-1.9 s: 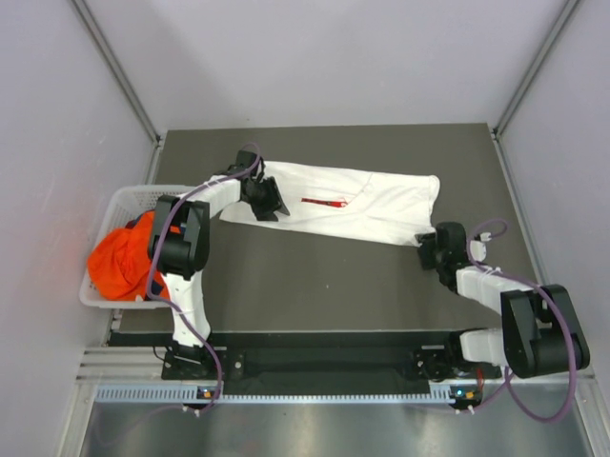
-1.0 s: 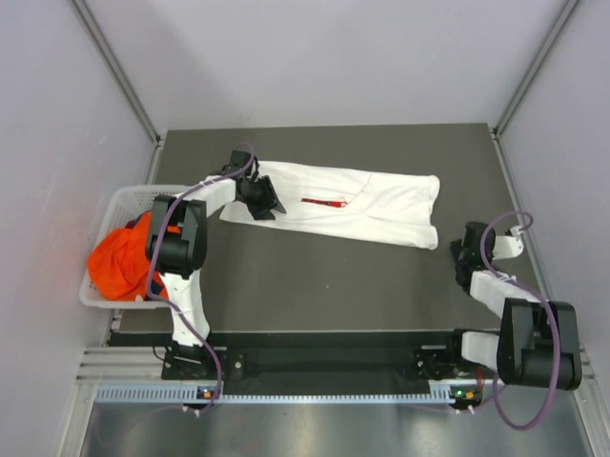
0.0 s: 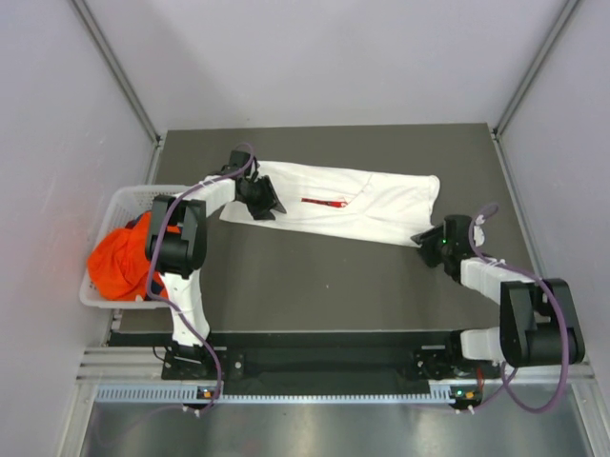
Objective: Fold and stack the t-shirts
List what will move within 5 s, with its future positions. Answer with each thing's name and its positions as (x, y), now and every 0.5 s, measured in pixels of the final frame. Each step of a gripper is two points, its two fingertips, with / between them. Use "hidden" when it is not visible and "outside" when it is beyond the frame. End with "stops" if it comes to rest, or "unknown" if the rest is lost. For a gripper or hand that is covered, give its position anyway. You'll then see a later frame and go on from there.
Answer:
robot's left gripper: (274, 218)/(283, 213) (274, 218)/(283, 213) (272, 218)/(282, 212) (271, 218)/(280, 212) (269, 218)/(279, 212) (259, 219)/(270, 213) (249, 227)/(262, 221) (242, 236)/(255, 231) (231, 236)/(245, 231) (229, 242)/(243, 238) (254, 261)/(254, 261)
robot's right gripper: (414, 238)/(420, 249) (428, 244)/(428, 245) (436, 240)/(439, 245) (442, 242)/(444, 244) (454, 225)/(462, 234) (427, 235)/(428, 236) (436, 228)/(438, 231) (450, 217)/(455, 221) (438, 236)/(440, 238) (444, 227)/(446, 228) (451, 204)/(453, 206)

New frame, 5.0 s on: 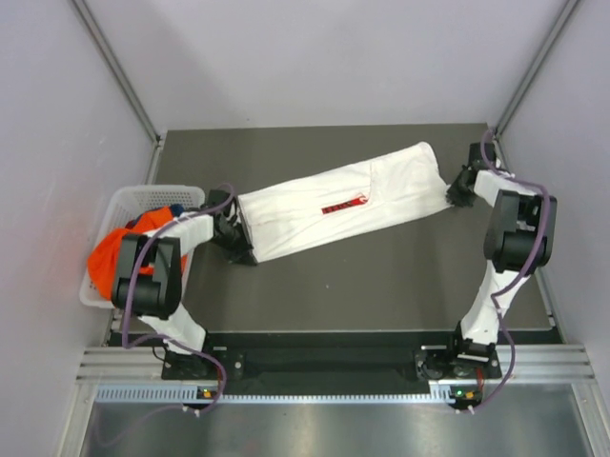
white t-shirt with red print: (346, 201) (347, 201) (348, 201) (351, 203) (358, 210) (357, 221) (354, 231) (354, 231) (354, 231) (352, 229) (350, 224)
robot's left gripper: (256, 263)/(256, 263) (269, 292)/(281, 285) (253, 218)/(269, 213) (249, 220)/(263, 218) (263, 240)/(263, 240) (274, 288)/(277, 287) (269, 247)/(285, 244) (307, 190)/(320, 191) (313, 212)/(323, 212) (311, 220)/(311, 220) (292, 227)/(292, 227)
robot's right gripper: (451, 202)/(453, 203) (450, 180)/(455, 183) (432, 186)/(439, 193) (422, 181)/(429, 188) (430, 171)/(438, 176) (425, 172)/(436, 179) (402, 172)/(406, 175) (387, 180)/(397, 186) (401, 184)/(412, 191) (392, 182)/(404, 189) (375, 167)/(388, 172)

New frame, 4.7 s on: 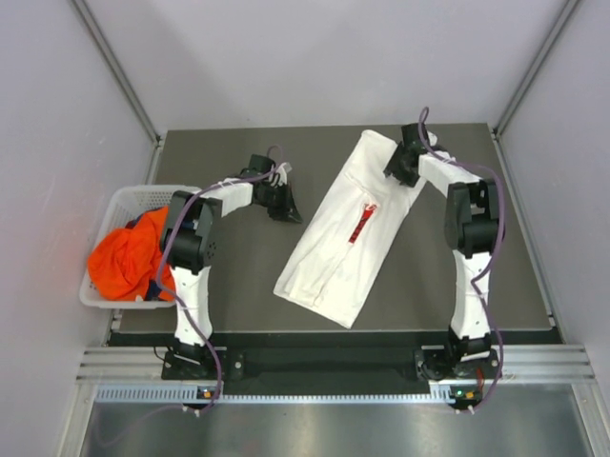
robot's left gripper: (302, 221)/(302, 221) (282, 242)/(287, 240) (275, 272)/(285, 268) (283, 285)/(293, 281) (285, 287)/(291, 285) (285, 291)/(285, 291) (275, 286)/(287, 282) (284, 292)/(288, 291) (281, 297)/(284, 296) (276, 293)/(285, 290) (283, 296)/(283, 296)
robot's right gripper: (387, 177)/(399, 184) (371, 166)/(385, 170) (380, 179)/(398, 185) (374, 278)/(393, 284) (361, 299)/(376, 304) (388, 310)/(388, 310) (378, 303)/(392, 309) (368, 307)/(374, 309) (387, 314)/(387, 314) (368, 308)/(380, 313) (372, 316)/(372, 316)

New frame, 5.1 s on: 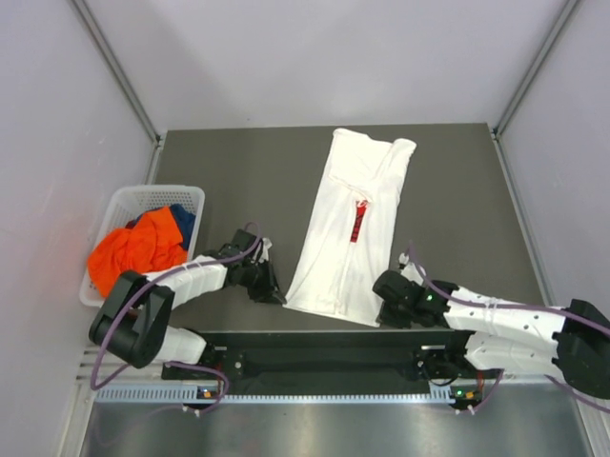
white t-shirt with red print: (353, 228) (357, 232) (357, 233) (358, 234) (360, 230) (362, 212) (363, 200) (364, 196) (365, 193) stops
robot's left gripper: (285, 302)/(285, 302) (288, 312)/(298, 307) (299, 317)/(305, 314) (298, 317)/(298, 317) (307, 302)/(307, 302) (317, 251)/(317, 251) (323, 195)/(323, 195) (328, 183)/(328, 183) (327, 179)/(327, 179) (327, 171)/(327, 171) (324, 171)/(327, 167)
robot's right gripper: (380, 318)/(380, 318) (393, 325)/(394, 325) (394, 324)/(395, 325) (395, 326)/(396, 326) (396, 315)/(396, 315) (407, 266)/(407, 266) (406, 216)/(406, 216) (408, 205)/(408, 206) (402, 196)/(402, 196) (402, 187)/(402, 187) (400, 180)/(409, 182)

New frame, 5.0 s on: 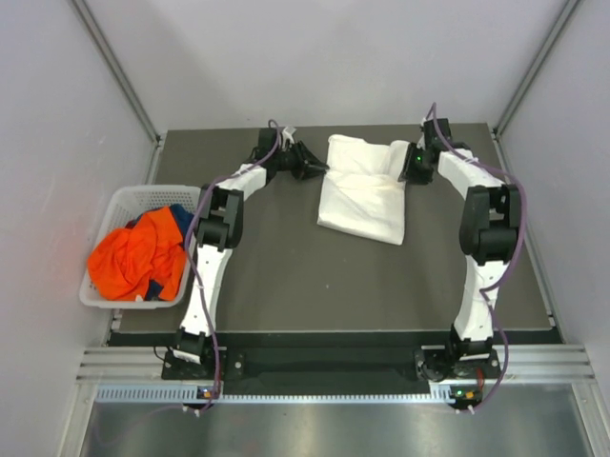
white t-shirt with red print: (365, 189) (365, 189) (365, 190) (364, 191) (363, 193) (369, 205) (372, 209) (367, 213) (349, 239) stops
robot's left gripper: (325, 171)/(327, 167) (298, 186)/(303, 181) (316, 214)/(321, 210) (319, 218)/(324, 215) (316, 233)/(316, 233) (313, 239)/(319, 236) (318, 255)/(325, 252) (322, 267)/(322, 267) (304, 300)/(304, 299) (292, 291)/(303, 287) (287, 245)/(297, 240)
robot's right gripper: (400, 180)/(408, 183) (397, 184)/(412, 189) (391, 230)/(405, 235) (392, 232)/(402, 236) (399, 236)/(399, 236) (401, 256)/(403, 257) (401, 261)/(410, 265) (407, 263)/(419, 268) (388, 277)/(402, 280) (392, 297)/(392, 297) (383, 273)/(397, 275)

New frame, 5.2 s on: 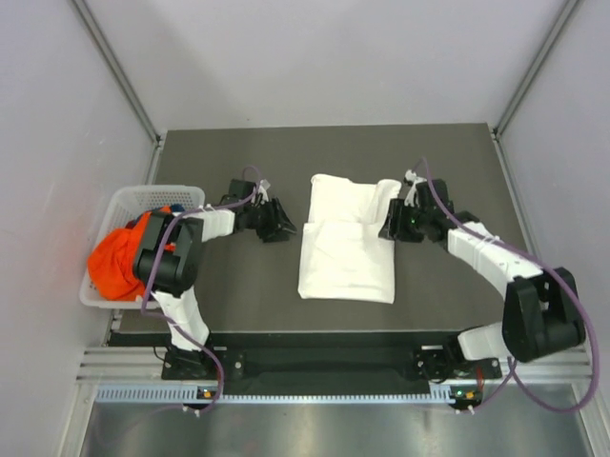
robot's left gripper: (290, 237)/(298, 232) (300, 229)/(307, 224) (305, 228)/(310, 226) (313, 228)/(313, 228) (314, 223)/(314, 223) (312, 224)/(312, 224) (312, 223)/(312, 223) (312, 224)/(312, 224) (312, 224)/(312, 224) (319, 218)/(319, 218) (319, 218)/(319, 218)
robot's right gripper: (381, 235)/(394, 236) (379, 235)/(393, 234) (379, 234)/(388, 233) (384, 232)/(384, 232) (384, 229)/(392, 229) (382, 234)/(390, 235) (386, 232)/(396, 232) (384, 235)/(394, 235) (392, 230)/(392, 230) (395, 230)/(395, 230) (391, 233)/(400, 233)

